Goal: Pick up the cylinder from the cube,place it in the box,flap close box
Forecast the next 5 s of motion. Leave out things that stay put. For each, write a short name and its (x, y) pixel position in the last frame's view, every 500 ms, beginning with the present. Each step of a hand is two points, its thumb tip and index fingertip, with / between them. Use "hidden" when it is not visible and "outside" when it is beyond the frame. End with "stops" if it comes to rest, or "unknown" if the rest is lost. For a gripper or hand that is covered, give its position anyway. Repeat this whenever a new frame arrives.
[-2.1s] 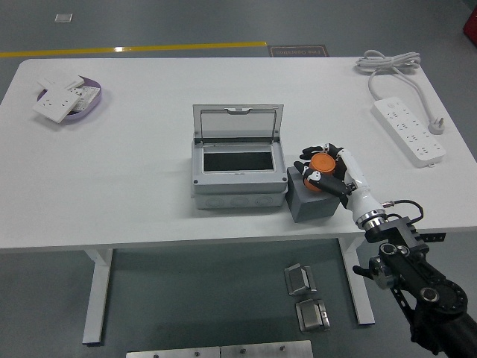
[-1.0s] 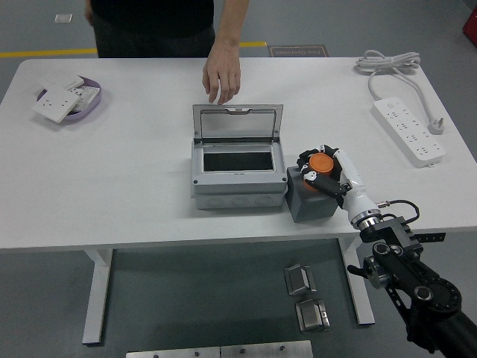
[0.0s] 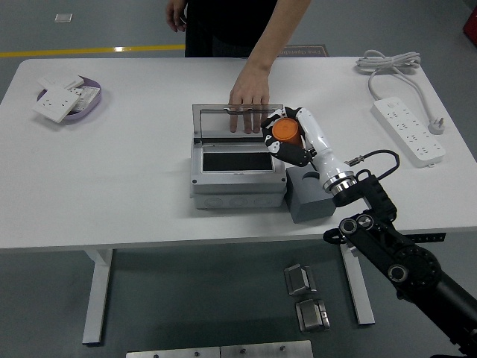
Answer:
orange cylinder: (289, 136) (245, 148) (239, 152) (244, 152) (242, 154) (249, 159) (248, 161) (247, 162) (245, 165) (238, 167) (232, 168)
black and white robot hand: (267, 139)/(263, 125) (227, 159)/(218, 143) (224, 164)/(214, 147) (229, 161)/(219, 144) (220, 163)/(214, 139) (214, 159)/(209, 134) (224, 109)/(227, 86) (229, 104)/(235, 83) (228, 105)/(234, 84) (226, 115)/(231, 94) (223, 132)/(227, 110)
human hand on the right: (230, 113)/(233, 132) (229, 113)/(233, 130) (229, 111)/(233, 128) (230, 110)/(233, 127) (231, 110)/(232, 127) (231, 111)/(232, 128) (232, 112)/(232, 129) (273, 135)/(278, 143) (254, 141)/(258, 152) (260, 118)/(266, 125) (226, 111)/(230, 123)
human hand on the left: (184, 24)/(183, 31) (185, 23)/(183, 30) (183, 26)/(180, 33) (179, 28)/(176, 37) (178, 29)/(176, 37) (178, 30)/(176, 38) (178, 30)/(176, 38) (180, 24)/(178, 32) (182, 24)/(180, 32) (180, 26)/(178, 35) (177, 26)/(175, 34)

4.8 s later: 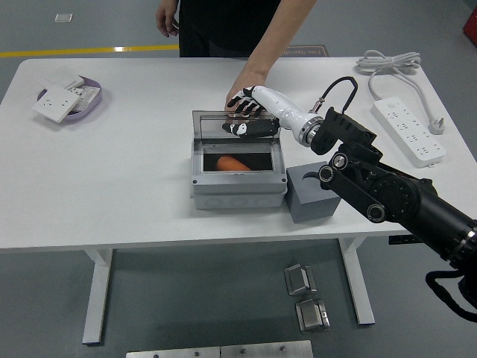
transparent hinged box lid: (237, 126) (237, 132) (237, 138) (237, 148) (238, 155) stops
black and white robot hand: (224, 126)/(228, 105) (222, 140)/(225, 117) (222, 150)/(224, 126) (226, 159)/(228, 135) (265, 139)/(271, 117) (339, 99)/(347, 83) (389, 76)/(396, 64) (393, 76)/(399, 66) (393, 79)/(400, 68) (397, 78)/(404, 65) (396, 79)/(405, 66)
human hand on the right: (227, 110)/(232, 121) (224, 113)/(227, 127) (223, 113)/(225, 130) (223, 111)/(226, 132) (222, 115)/(228, 128) (101, 60)/(110, 63) outside outside outside outside outside
human hand on the left: (177, 27)/(175, 35) (176, 26)/(174, 33) (175, 27)/(173, 34) (168, 23)/(166, 31) outside outside outside outside outside outside outside

